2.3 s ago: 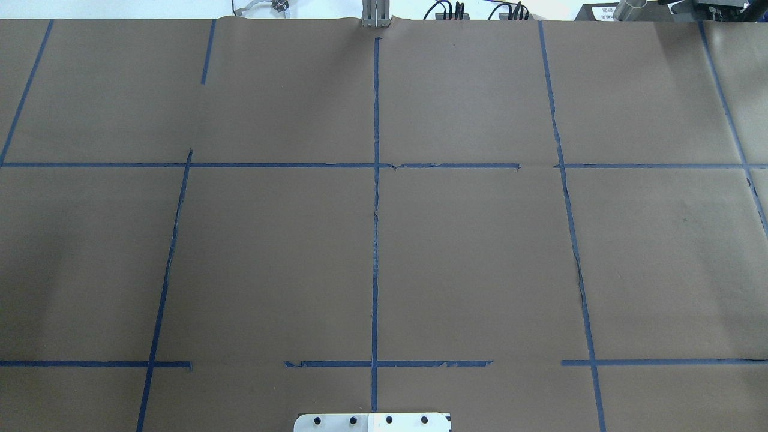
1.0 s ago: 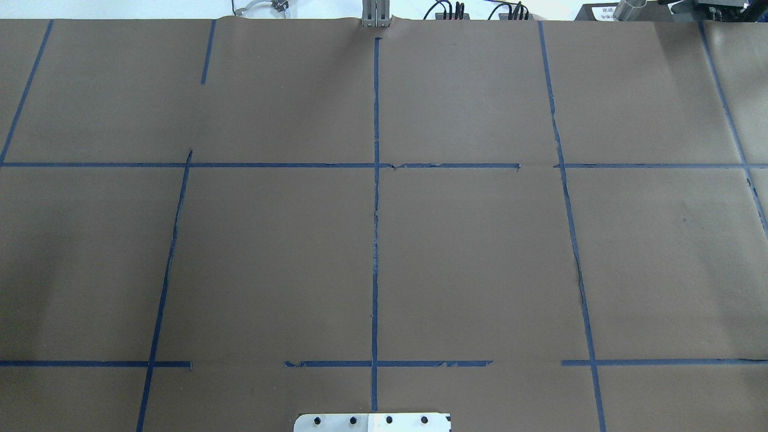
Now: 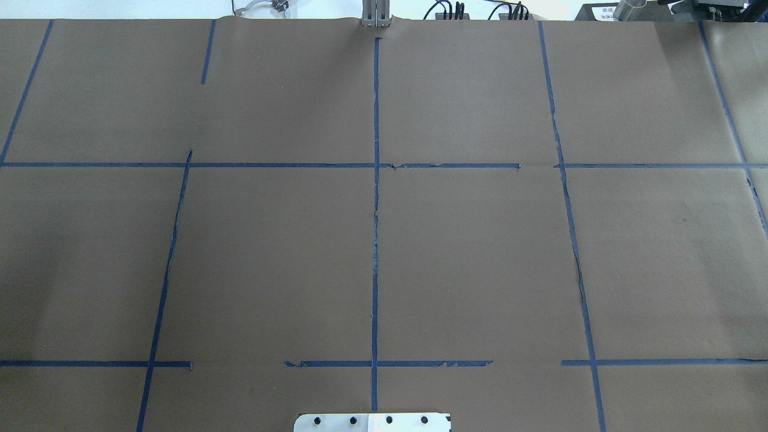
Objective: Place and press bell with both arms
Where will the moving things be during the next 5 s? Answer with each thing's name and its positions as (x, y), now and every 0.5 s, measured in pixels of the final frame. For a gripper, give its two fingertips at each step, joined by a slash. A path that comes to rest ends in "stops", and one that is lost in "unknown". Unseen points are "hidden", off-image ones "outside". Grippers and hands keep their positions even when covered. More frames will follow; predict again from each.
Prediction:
light blue call bell: hidden hidden hidden hidden hidden hidden hidden (78, 191) (137, 194) (221, 196) (294, 190)
robot's left gripper: outside outside outside outside outside outside outside/(8, 264) (45, 201)/(76, 208) (123, 192)/(155, 196) (207, 200)/(241, 201) (280, 194)/(313, 193)

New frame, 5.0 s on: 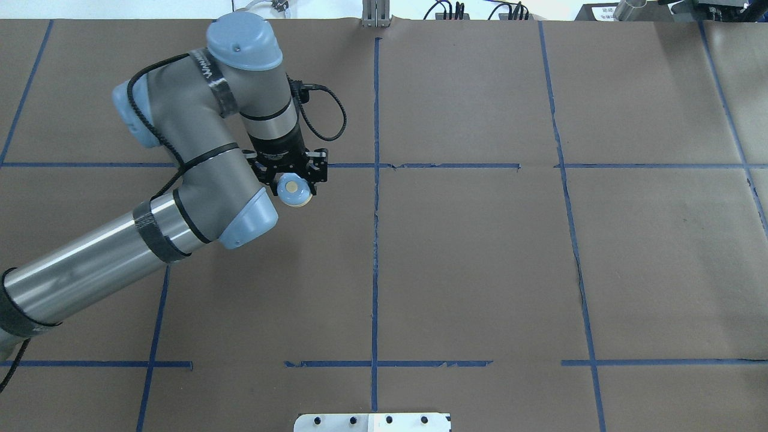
light blue call bell: (294, 190) (341, 194) (371, 200) (374, 202) stops
robot's left gripper: (280, 194)/(313, 193) (334, 200)/(367, 199) (357, 204)/(388, 203) (360, 205)/(391, 204) (362, 210)/(392, 210) (362, 213)/(392, 213) (359, 212)/(398, 211) (355, 201)/(398, 199) (305, 192)/(350, 189) (222, 177)/(271, 179) (111, 133)/(161, 142)
robot's right gripper: outside outside outside outside outside outside outside outside outside (736, 168)/outside (596, 157)/(642, 155)

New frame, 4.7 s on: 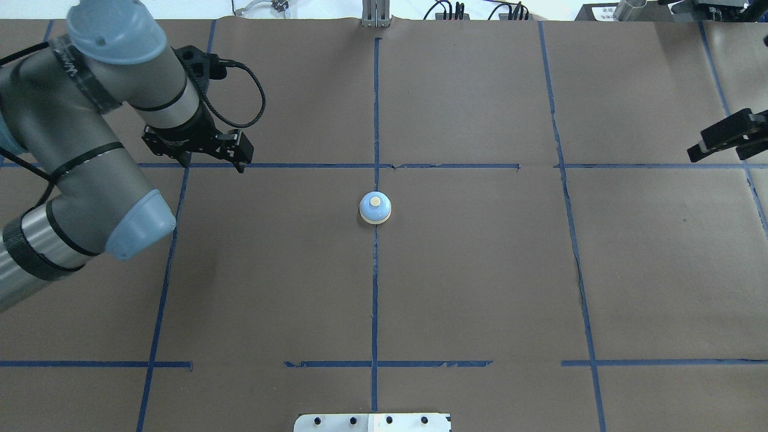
robot's left gripper: (190, 163)/(240, 168) (63, 122)/(113, 132) outside outside outside stops
robot's right gripper: (688, 160)/(733, 157) (558, 163)/(605, 162) (481, 187)/(533, 187) (409, 190)/(461, 189) (351, 185)/(384, 185) (366, 197)/(366, 197) (380, 200)/(380, 200) (380, 199)/(380, 199) (374, 196)/(374, 196) stops

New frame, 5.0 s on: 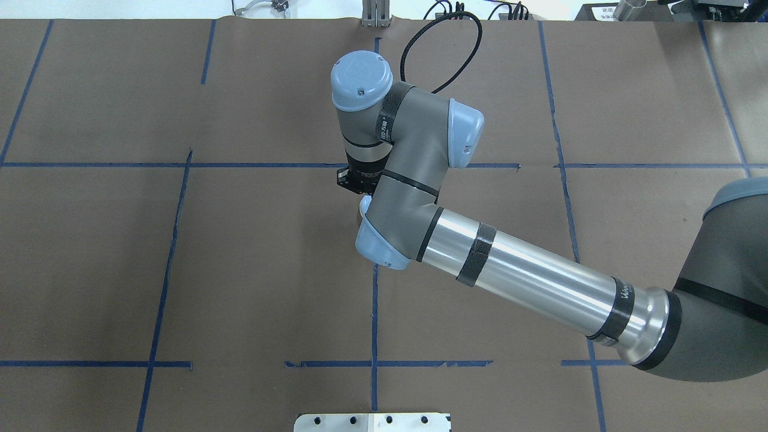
robot's right gripper: (374, 200)/(374, 200) (374, 203)/(374, 203) (370, 201)/(370, 201) (373, 202)/(373, 202) (370, 199)/(370, 199) (366, 173)/(366, 173) (404, 139)/(430, 140) (524, 110)/(570, 103) (696, 122)/(740, 104) outside outside

